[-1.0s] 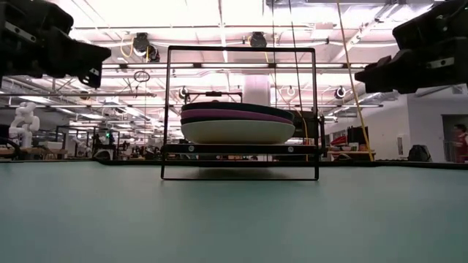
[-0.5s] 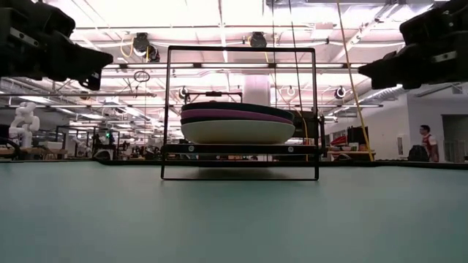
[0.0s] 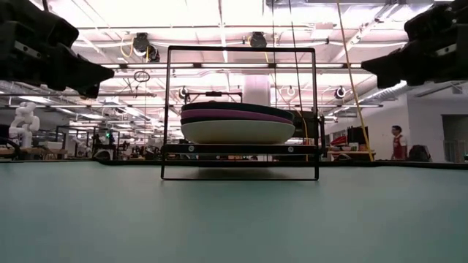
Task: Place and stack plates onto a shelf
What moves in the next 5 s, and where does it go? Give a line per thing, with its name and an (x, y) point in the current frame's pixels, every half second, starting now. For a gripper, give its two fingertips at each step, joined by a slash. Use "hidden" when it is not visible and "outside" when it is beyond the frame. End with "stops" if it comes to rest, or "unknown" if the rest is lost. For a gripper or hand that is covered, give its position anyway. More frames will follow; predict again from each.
robot's left gripper: (111, 73)/(111, 73) (111, 74)/(111, 74) (111, 73)/(111, 73) (111, 74)/(111, 74) (114, 65)/(114, 65) (113, 60)/(113, 60) (107, 60)/(106, 60) stops
robot's right gripper: (362, 73)/(362, 73) (369, 70)/(369, 70) (371, 70)/(371, 70) stops

